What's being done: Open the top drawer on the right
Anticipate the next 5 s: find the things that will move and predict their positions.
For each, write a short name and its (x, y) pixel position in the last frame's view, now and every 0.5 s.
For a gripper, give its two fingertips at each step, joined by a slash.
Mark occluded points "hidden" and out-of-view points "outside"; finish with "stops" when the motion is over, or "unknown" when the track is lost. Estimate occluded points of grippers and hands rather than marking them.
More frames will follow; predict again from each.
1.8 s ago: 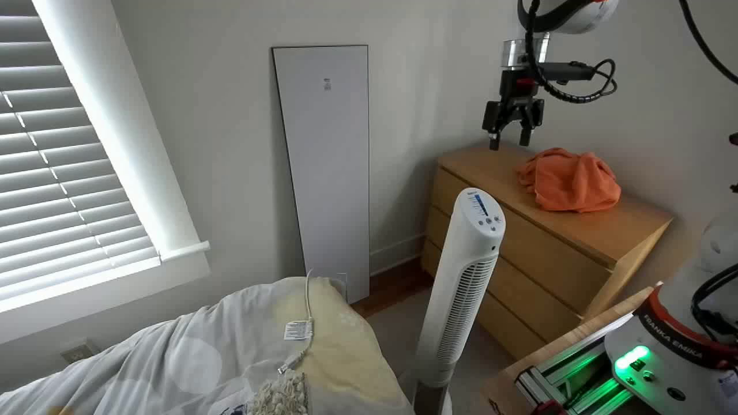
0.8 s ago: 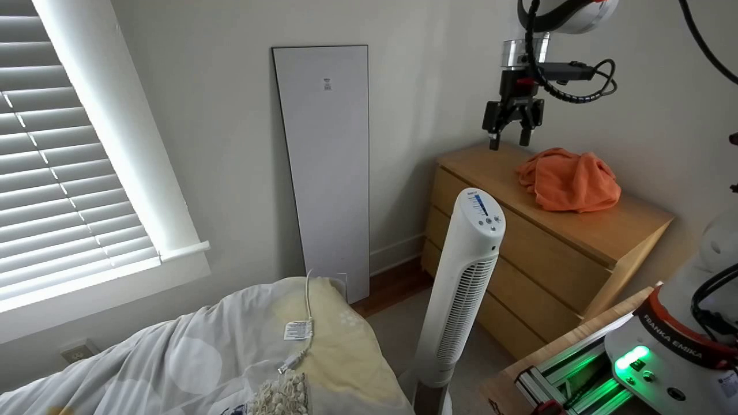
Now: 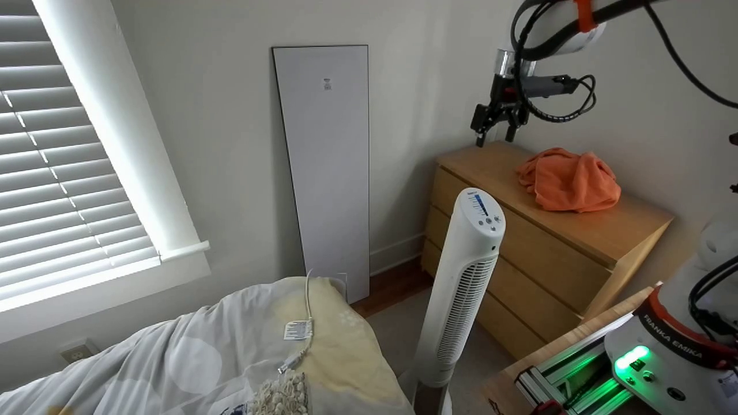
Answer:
gripper: (508, 141)/(481, 147) (511, 153)/(486, 161) (505, 169)/(482, 179) (511, 179)/(489, 191) (510, 186)/(488, 197) (510, 188)/(489, 200) (504, 201)/(484, 212) (502, 205)/(484, 218) stops

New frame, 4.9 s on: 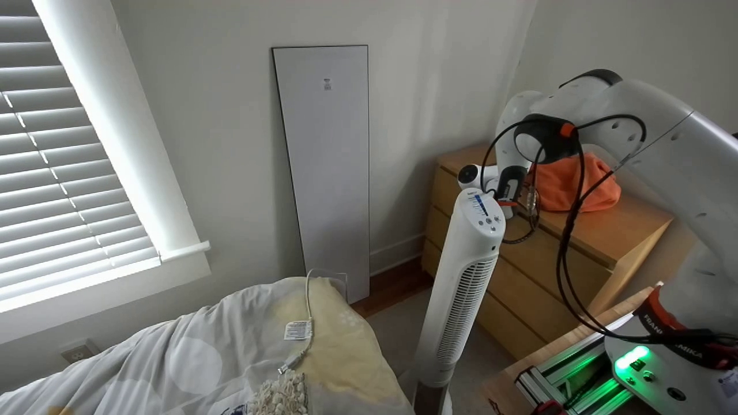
wooden top drawer: (521, 237) (521, 237) (521, 237) (521, 238) (518, 239) (515, 240) (504, 245) (499, 248) stops
gripper: (500, 205)/(486, 220) (501, 205)/(487, 221) (503, 206)/(489, 223) (505, 207)/(492, 225) (504, 207)/(492, 225) (498, 210)/(486, 227) (482, 217)/(470, 233) (472, 222)/(458, 233) (473, 212)/(455, 217) (482, 211)/(468, 212) (477, 215)/(476, 215)

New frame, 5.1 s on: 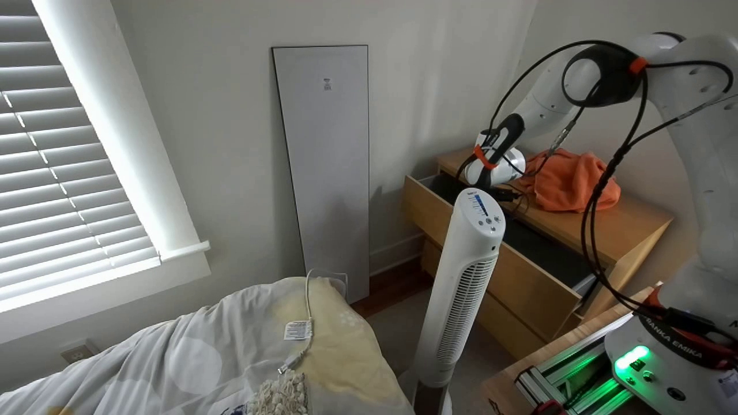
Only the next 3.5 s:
gripper: (476, 218)/(476, 218) (472, 223)/(472, 223) (465, 227)/(465, 227) (460, 230)/(460, 230) (461, 230)/(461, 230) (475, 196)/(469, 198) (500, 163)/(481, 165) (523, 144)/(499, 146)

